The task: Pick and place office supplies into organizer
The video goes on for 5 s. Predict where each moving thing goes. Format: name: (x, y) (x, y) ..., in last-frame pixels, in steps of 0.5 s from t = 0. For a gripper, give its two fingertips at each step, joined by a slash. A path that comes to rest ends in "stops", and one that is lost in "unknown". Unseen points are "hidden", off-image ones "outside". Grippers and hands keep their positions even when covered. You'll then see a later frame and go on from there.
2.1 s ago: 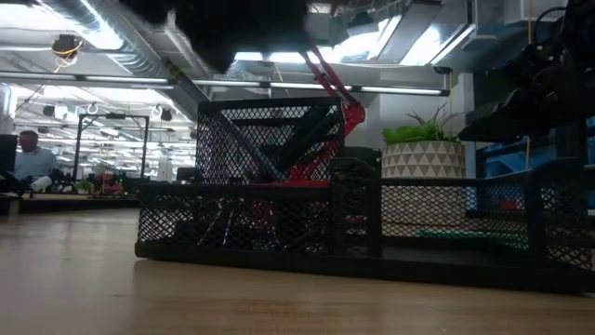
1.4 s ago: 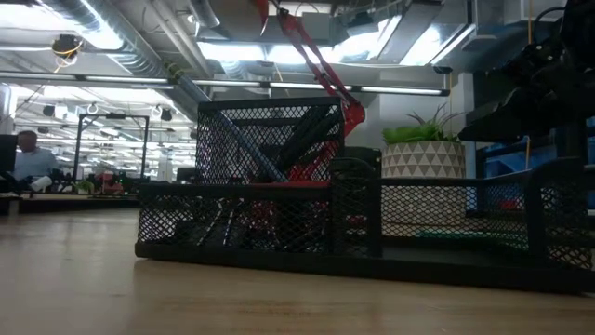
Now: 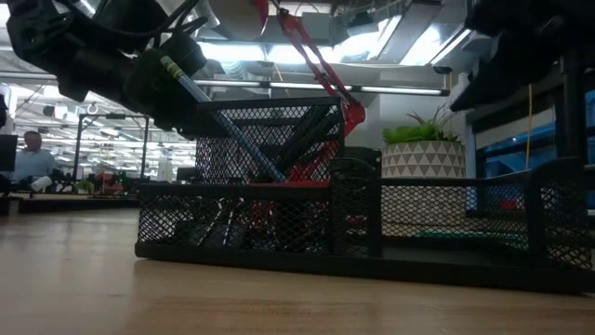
robot's right gripper: (458, 102)/(451, 109) (566, 143)/(558, 150) outside outside outside outside outside outside outside outside outside

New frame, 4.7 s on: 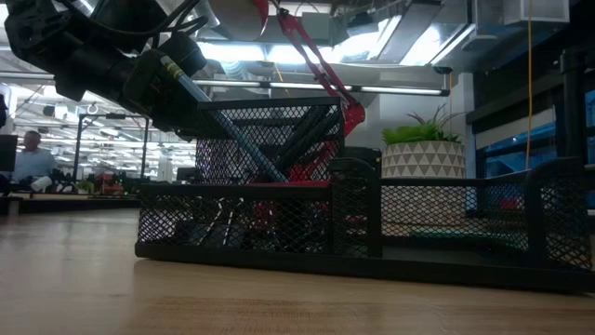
black pen: hidden hidden hidden hidden (310, 65) (283, 121) (283, 133) (282, 144) (282, 147) stops
robot's left gripper: (239, 135)/(237, 132) (239, 135)/(237, 132) (238, 136)/(236, 133) (238, 136)/(236, 133) (230, 152)/(228, 149) (228, 154)/(226, 152) (228, 155)/(226, 152) (228, 155)/(226, 152) (228, 155)/(226, 152) (226, 157)/(224, 155) (220, 167)/(218, 164)
robot's right gripper: outside outside outside outside (368, 36)/(364, 39) (345, 82)/(341, 83) (336, 85)/(333, 86) (340, 85)/(332, 88) (362, 71)/(349, 76) outside (360, 75)/(349, 74)

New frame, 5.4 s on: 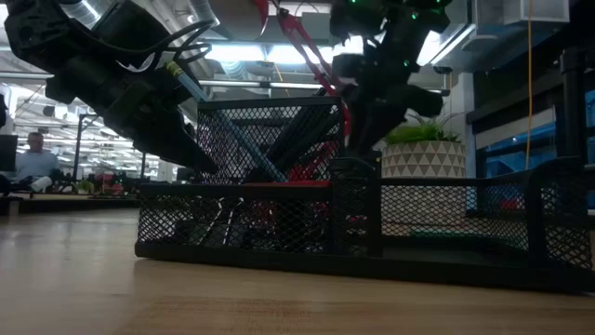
robot's right gripper: (357, 154)/(349, 150) (356, 155)/(342, 149) (357, 157)/(336, 148) (350, 186)/(327, 177) (351, 204)/(326, 194) (351, 215)/(325, 205) (354, 235)/(330, 226) (369, 239)/(351, 234) (370, 242)/(357, 237) (366, 245)/(358, 242) (363, 244)/(357, 242)

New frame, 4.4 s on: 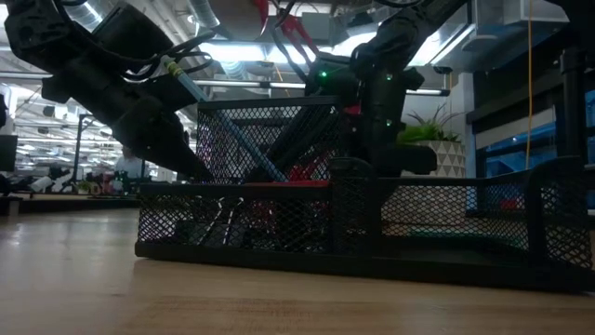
red and gray scissors: hidden hidden hidden hidden hidden hidden (345, 127) (338, 67) (326, 33) (320, 43) (315, 53)
robot's right gripper: (367, 245)/(358, 242) (363, 244)/(357, 242) (359, 224)/(354, 222) (358, 215)/(353, 213) (356, 211)/(352, 207) (344, 187)/(339, 183) (354, 129)/(347, 124) (355, 65)/(347, 56) (362, 12)/outside (354, 9)/outside (343, 32)/(332, 20)

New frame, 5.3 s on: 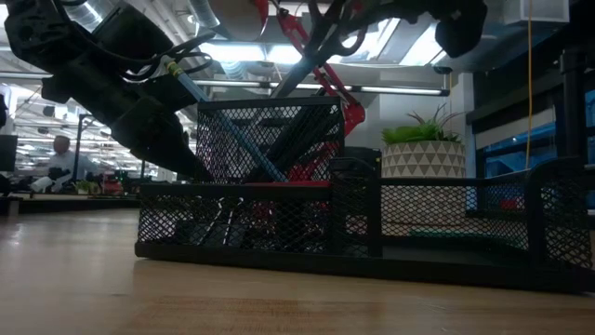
black pen: (282, 149) (294, 150) (294, 150) (290, 150) stops
red and gray scissors: (311, 59) (318, 84) (315, 93) (311, 97) (308, 100) (307, 100) (306, 100) (306, 100) (306, 100) (306, 96) (306, 92)
robot's left gripper: (212, 180)/(211, 179) (212, 180)/(211, 179) (212, 180)/(211, 179) (212, 180)/(211, 179) (251, 95)/(250, 86) (286, 69)/(284, 54) (287, 65)/(281, 38) (289, 67)/(286, 38) (311, 68)/(312, 40) (310, 58)/(310, 52) (309, 53)/(309, 49)
robot's right gripper: (342, 32)/(331, 21) (346, 63)/(335, 52) (339, 65)/(327, 53) (339, 68)/(324, 53) (340, 69)/(321, 50) (337, 67)/(318, 46) (336, 66)/(317, 45) (336, 66)/(317, 45) (334, 65)/(316, 44) (334, 65)/(316, 44) (323, 26)/outside

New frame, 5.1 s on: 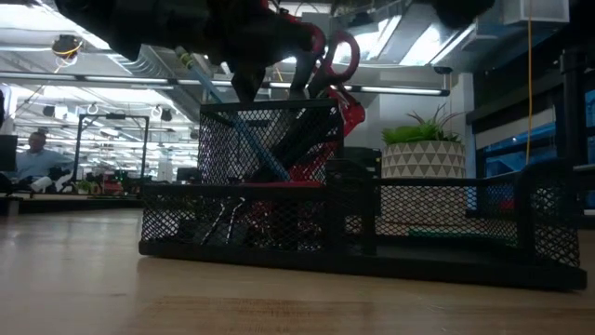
black pen: (288, 150) (249, 145) (234, 143) (231, 143) (241, 147) (247, 149) stops
red and gray scissors: (306, 91) (290, 75) (277, 63) (268, 55) (265, 51) (265, 58) (265, 84) (264, 103) (263, 113) (264, 119) (264, 119)
black mesh desk organizer: (351, 207) (316, 209) (300, 211) (289, 211) stops
robot's left gripper: (308, 50)/(307, 45) (297, 38)/(295, 32) (276, 26)/(273, 21) (268, 11)/(265, 6) outside (265, 20)/(262, 16) (264, 51)/(260, 48) (265, 58)/(252, 47) (263, 30)/(245, 12) (239, 65)/(228, 57) (231, 78)/(219, 71)
robot's right gripper: (319, 1)/outside outside outside outside (366, 12)/(358, 1) (368, 16)/(360, 5) (368, 16)/(360, 5) (369, 17)/(361, 6) (393, 36)/(384, 28) (457, 134)/(445, 128) (464, 199)/(446, 193)

